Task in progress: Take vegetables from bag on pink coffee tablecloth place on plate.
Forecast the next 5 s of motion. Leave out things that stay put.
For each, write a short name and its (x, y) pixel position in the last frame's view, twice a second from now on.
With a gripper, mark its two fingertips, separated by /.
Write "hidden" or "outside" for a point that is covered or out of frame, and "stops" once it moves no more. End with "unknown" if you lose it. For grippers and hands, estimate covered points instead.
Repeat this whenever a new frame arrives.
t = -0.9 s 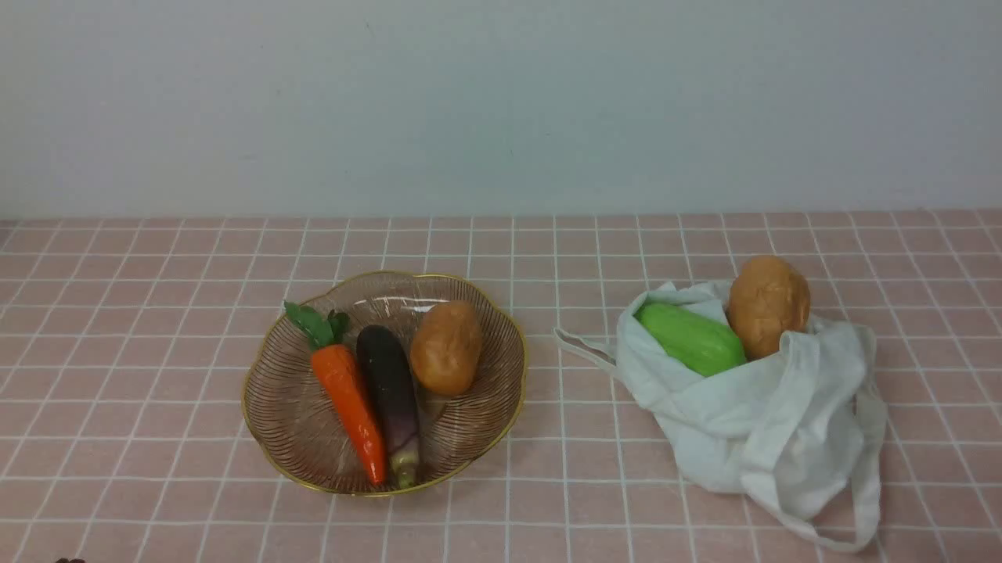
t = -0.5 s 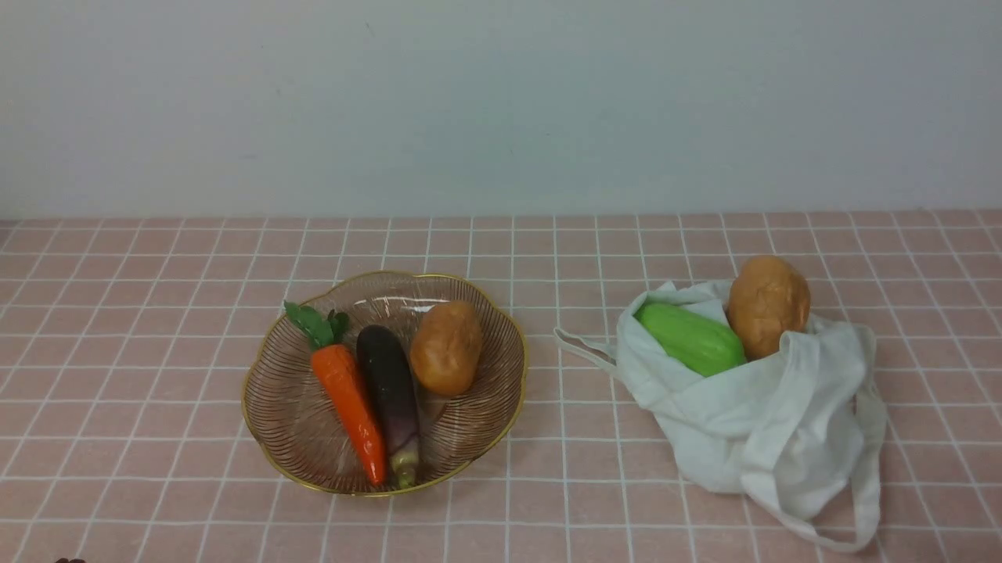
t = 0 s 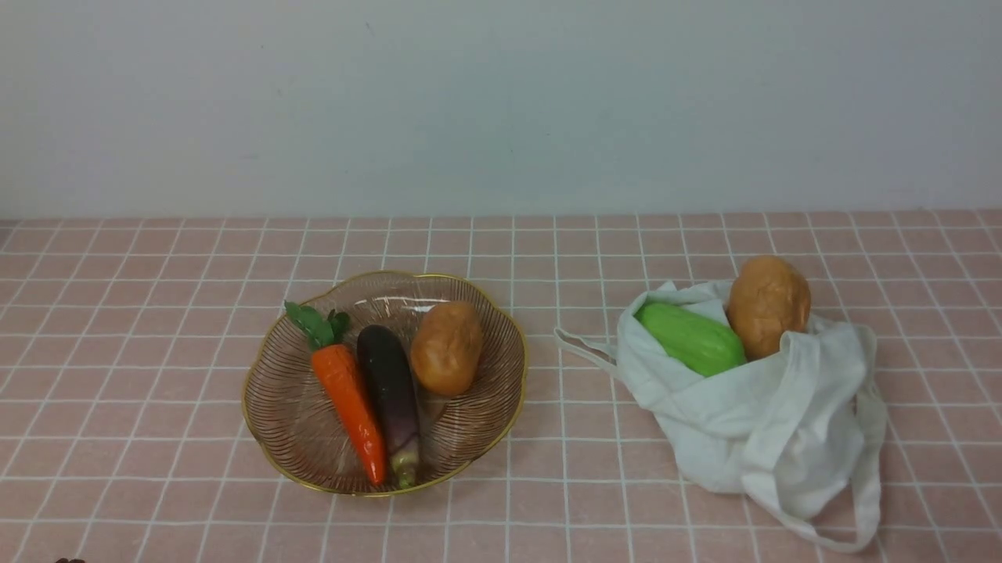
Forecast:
brown potato: (769, 308) (769, 308) (769, 308) (769, 308) (769, 308) (784, 274) (796, 245) (778, 268) (765, 280) (759, 240) (532, 225)
white cloth bag: (756, 407) (756, 407) (756, 407) (756, 407) (756, 407) (777, 378) (799, 350) (809, 350) (816, 349) (815, 343) (814, 339)
green cucumber: (692, 339) (692, 339) (692, 339) (692, 339) (692, 339) (699, 330) (708, 322) (716, 331) stops
robot's right gripper: outside outside outside (870, 277)/(871, 277) (795, 244)/(826, 242) (732, 298)/(804, 300) (771, 203)/(833, 201) (743, 255)/(802, 256) (724, 267)/(791, 271) (732, 226)/(791, 232) (513, 210)/(567, 211)

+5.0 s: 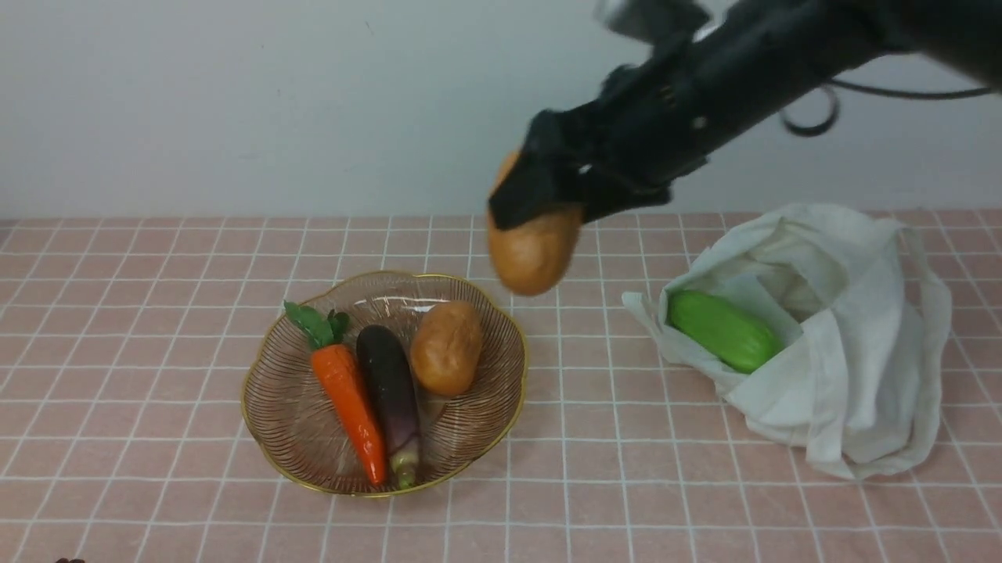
brown potato: (532, 225) (426, 393) (435, 407) stops
robot's right gripper: (513, 210)/(567, 211) (396, 386)/(446, 365) (417, 393)/(483, 359) (594, 84)/(603, 79) outside outside outside outside outside outside outside

